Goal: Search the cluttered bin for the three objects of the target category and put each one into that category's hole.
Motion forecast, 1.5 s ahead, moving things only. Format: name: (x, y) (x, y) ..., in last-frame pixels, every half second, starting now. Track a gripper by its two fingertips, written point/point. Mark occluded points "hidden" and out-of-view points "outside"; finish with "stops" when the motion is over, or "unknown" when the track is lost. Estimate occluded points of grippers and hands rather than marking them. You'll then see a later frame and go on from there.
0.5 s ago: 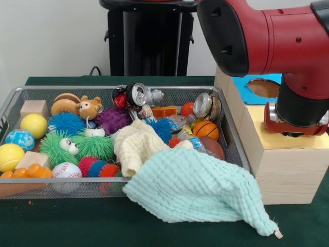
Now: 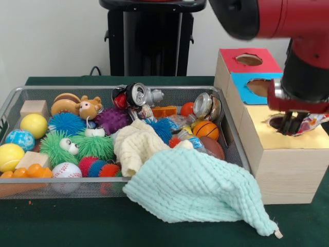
gripper: (285, 133)/(285, 133) (268, 76)/(268, 76) (178, 73)/(178, 73) (93, 120)/(93, 120)

